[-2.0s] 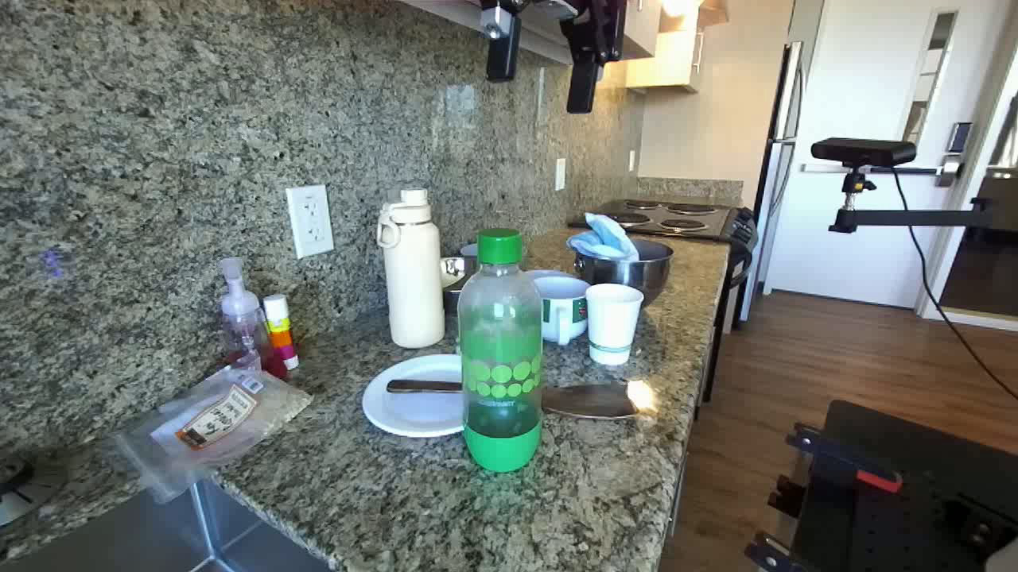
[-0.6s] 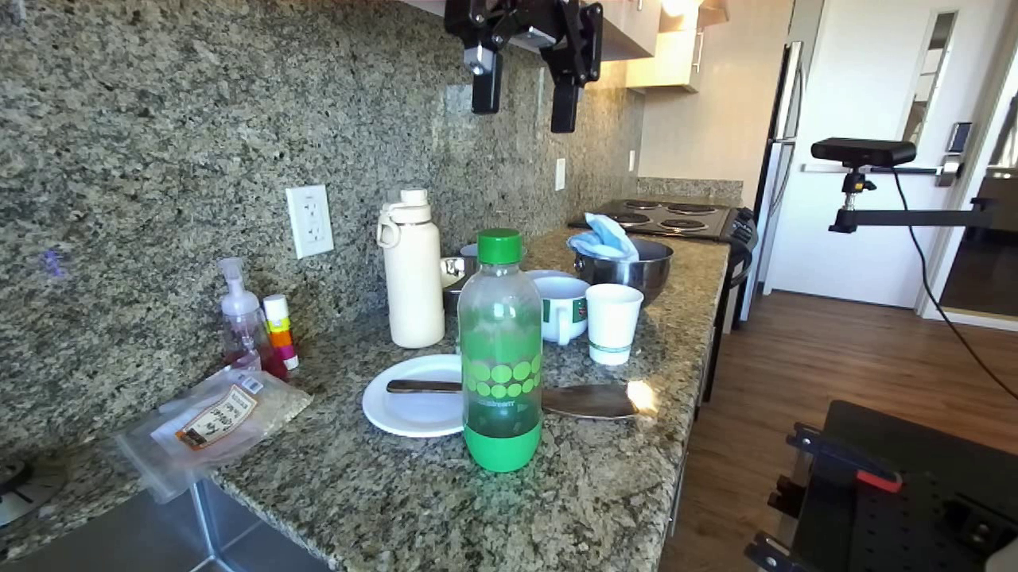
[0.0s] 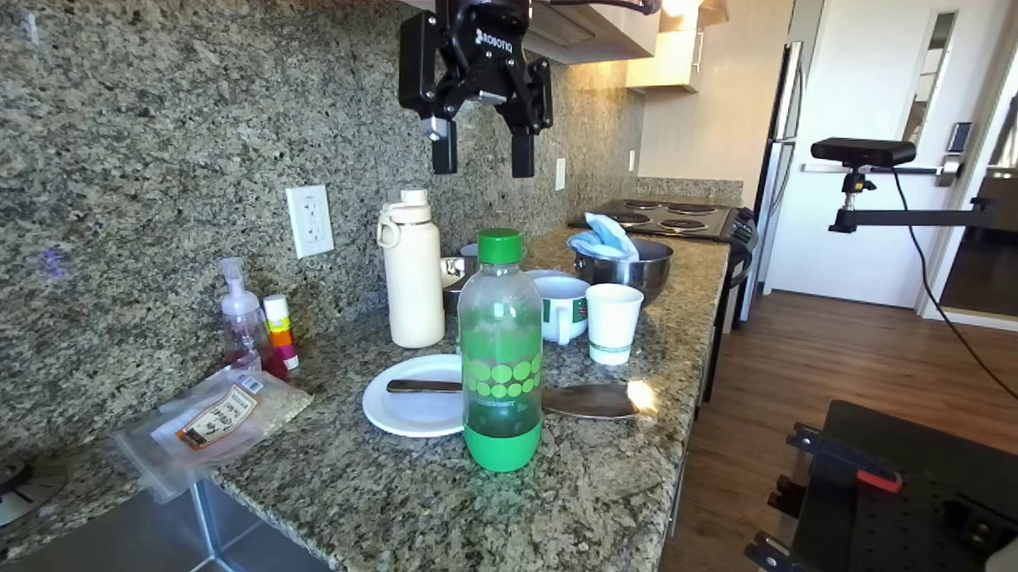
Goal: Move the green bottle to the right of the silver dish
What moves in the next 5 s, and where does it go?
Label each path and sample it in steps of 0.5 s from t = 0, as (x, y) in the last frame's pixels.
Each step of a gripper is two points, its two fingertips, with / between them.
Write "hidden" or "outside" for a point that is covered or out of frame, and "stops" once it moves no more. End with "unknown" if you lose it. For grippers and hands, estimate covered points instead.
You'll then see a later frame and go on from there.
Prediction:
green plastic bottle: (501, 356) (501, 356) (501, 356) (501, 356) (501, 356) (501, 356) (501, 356) (501, 356) (495, 358) (481, 367) (463, 377)
gripper: (517, 176)/(447, 171) (509, 208)/(440, 210) (503, 223)/(434, 227) (514, 226)/(448, 231) (521, 230)/(455, 237) (533, 234)/(468, 243) (538, 237)/(474, 247) (537, 246)/(473, 259) (527, 264)/(495, 271) (513, 269)/(512, 269) (526, 261)/(496, 268)

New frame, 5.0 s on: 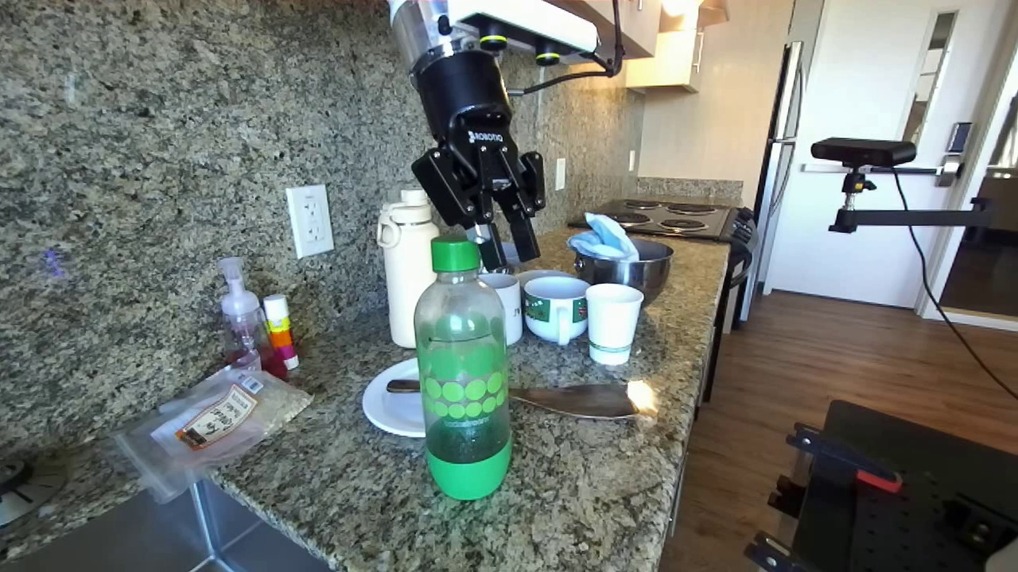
green plastic bottle: (463, 377) (452, 382) (453, 384) (456, 383) (454, 383) (453, 379) (457, 373) (475, 366) (493, 350) (523, 298) (552, 246)
gripper: (526, 261)/(496, 268) (526, 232)/(463, 245) (506, 227)/(442, 242) (483, 230)/(415, 245) (468, 247)/(423, 260) (462, 254)/(430, 263) (466, 244)/(433, 252) (484, 237)/(453, 245) (500, 230)/(469, 236) (541, 179)/(507, 176) (588, 119)/(552, 111)

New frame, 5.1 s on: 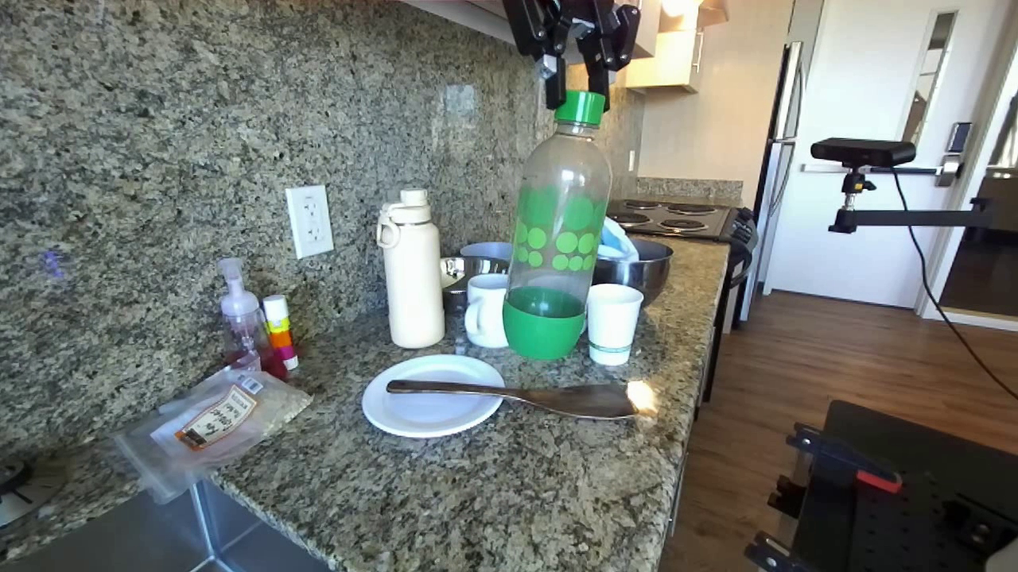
green plastic bottle: (560, 232) (555, 215) (547, 218) (542, 204) (551, 175) (573, 142) (594, 120) (612, 122) (627, 140) (639, 164) (651, 193)
gripper: (594, 113)/(557, 105) (591, 110)/(554, 102) (585, 113)/(548, 105) (580, 110)/(545, 102) (580, 86)/(548, 79) (608, 71)/(582, 63) (628, 52)/(607, 44) (637, 62)/(621, 55) (647, 84)/(633, 78) (656, 109)/(643, 104) (665, 137)/(651, 133)

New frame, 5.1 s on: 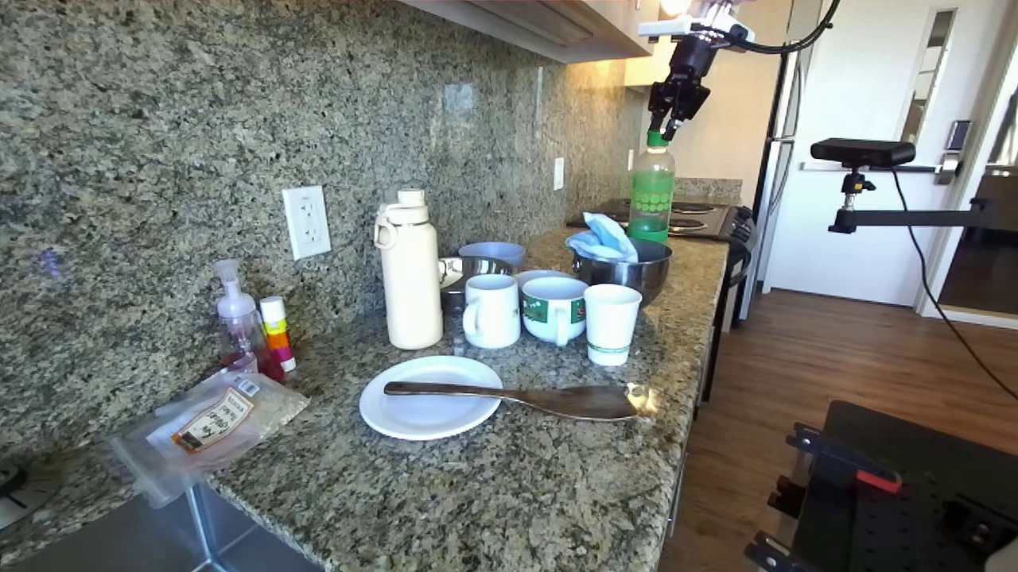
green plastic bottle: (652, 197) (657, 205) (657, 211) (657, 211) (658, 213) (665, 220) (665, 228) (661, 233) stops
gripper: (666, 139)/(652, 135) (670, 148)/(657, 145) (665, 156)/(651, 152) (663, 156)/(650, 153) (664, 157)/(651, 154) (669, 166)/(658, 163) (668, 175)/(659, 173) (664, 178)/(657, 176) (665, 180)/(654, 177) (669, 174)/(653, 169) (676, 164)/(658, 159)

